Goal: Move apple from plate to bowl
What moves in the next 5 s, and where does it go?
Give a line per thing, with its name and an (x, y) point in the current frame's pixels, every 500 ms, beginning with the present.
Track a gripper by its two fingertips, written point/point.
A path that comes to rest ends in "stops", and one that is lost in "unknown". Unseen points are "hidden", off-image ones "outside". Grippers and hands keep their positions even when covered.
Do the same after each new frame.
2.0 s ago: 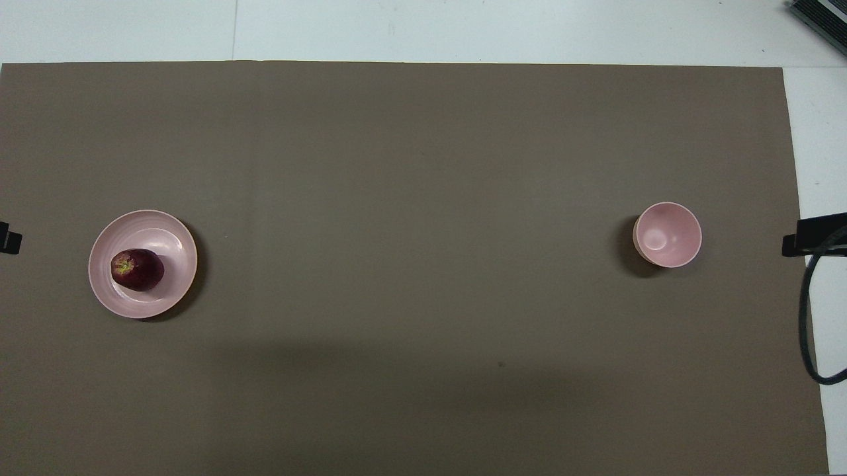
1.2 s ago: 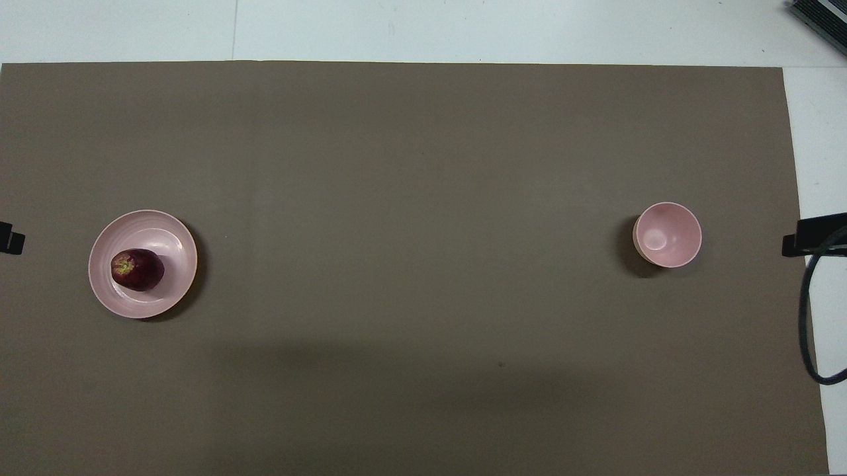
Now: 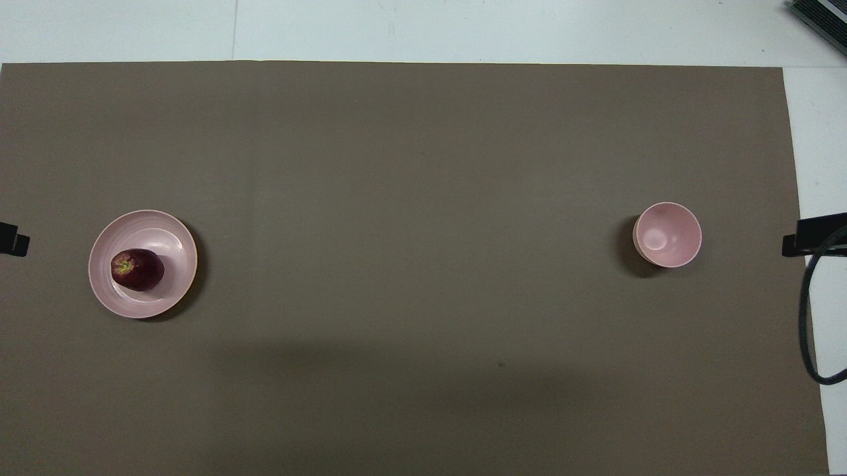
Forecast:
dark red apple: (138, 270) (138, 270) (138, 270) (138, 270) (138, 270) (138, 270) (136, 270) (136, 268) (190, 267) (283, 263) (374, 246)
robot's left gripper: (17, 245)/outside (26, 255)/outside (45, 260)/outside (94, 249)/(26, 243) (120, 250)/(62, 247) (145, 253)/(92, 250) (151, 267)/(105, 265) (154, 264)/(118, 262) (193, 257)/(159, 257) (301, 256)/(271, 264) (387, 233)/(361, 249)
robot's right gripper: outside/(789, 247) outside/(789, 247) outside/(789, 247) outside/(789, 247) outside/(797, 248) (820, 278)/(745, 262) (754, 268)/(686, 251) (756, 267)/(688, 250) (750, 268)/(685, 249) (709, 275)/(650, 250) (629, 281)/(582, 234)

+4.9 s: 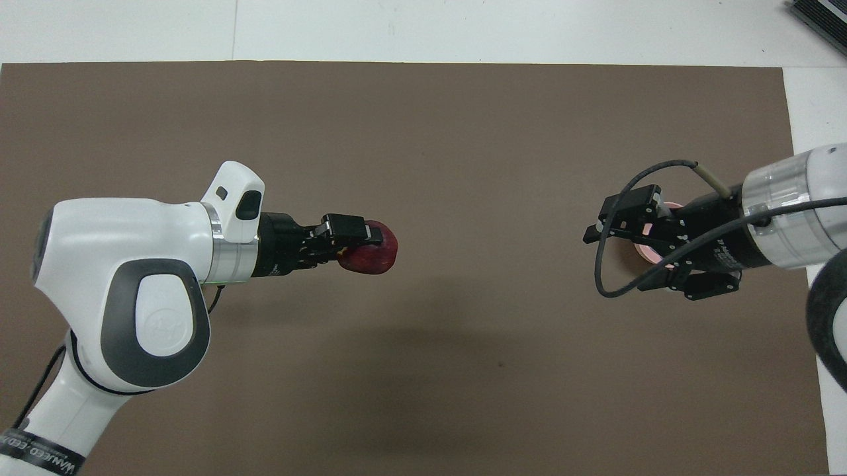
dark red apple: (367, 247) (409, 242) (439, 232) (463, 225) (464, 226) (464, 226) (465, 227) (467, 231) (465, 234) (471, 234) (498, 234)
robot's left gripper: (376, 234)/(349, 249) (432, 225)/(409, 246) (468, 217)/(445, 240) (466, 208)/(443, 231) (467, 208)/(444, 232) (468, 209)/(445, 233) (469, 210)/(446, 233) (471, 213)/(448, 236) (469, 204)/(438, 235) (446, 190)/(418, 222) (391, 202)/(352, 221)
robot's right gripper: (639, 280)/(589, 238) (589, 279)/(555, 219) (544, 255)/(524, 188) (524, 263)/(502, 198) (503, 258)/(482, 193) (479, 261)/(458, 196) (476, 262)/(455, 198) (471, 256)/(452, 204) (471, 259)/(451, 207) (483, 261)/(462, 210) (572, 256)/(545, 211)

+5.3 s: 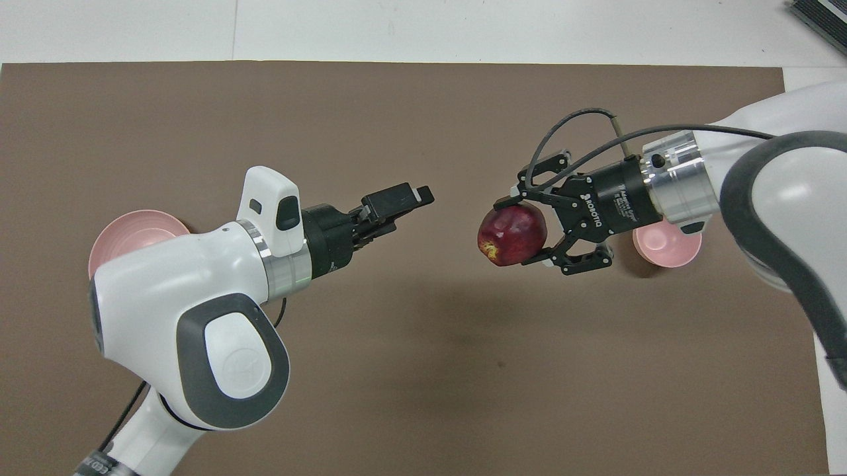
dark red apple: (512, 234) (670, 234) (676, 231) (675, 231) (671, 229) (671, 232) (669, 235) stops
robot's left gripper: (338, 216)/(292, 226) (227, 221)/(162, 219) (99, 232)/(21, 226) (71, 248)/outside (58, 240)/outside (38, 242)/outside stops
robot's right gripper: (622, 254)/(589, 218) (685, 238)/(645, 222) (695, 227)/(655, 224) (691, 225)/(652, 225) (688, 224)/(650, 223) (687, 228)/(650, 227) (684, 232)/(647, 230) stops

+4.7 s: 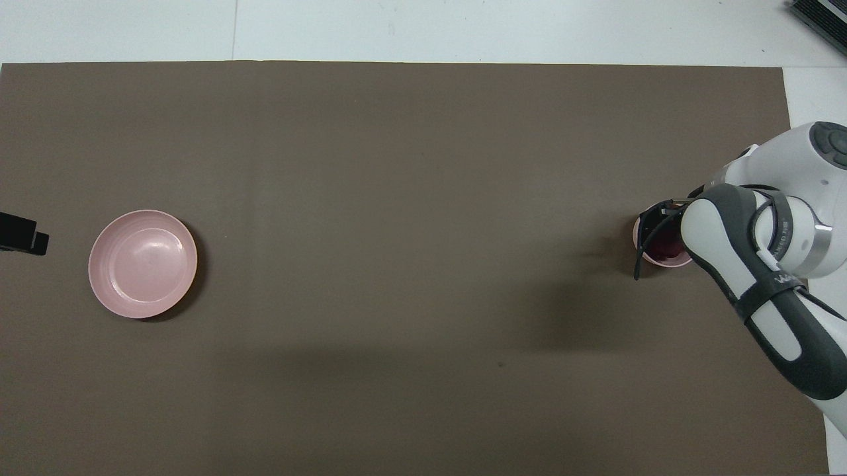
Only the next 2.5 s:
robot's right gripper: (685, 231)/(643, 229) (691, 227)/(645, 225) (732, 220)/(678, 218) (741, 233)/(675, 230) outside/(766, 252) outside/(782, 267)

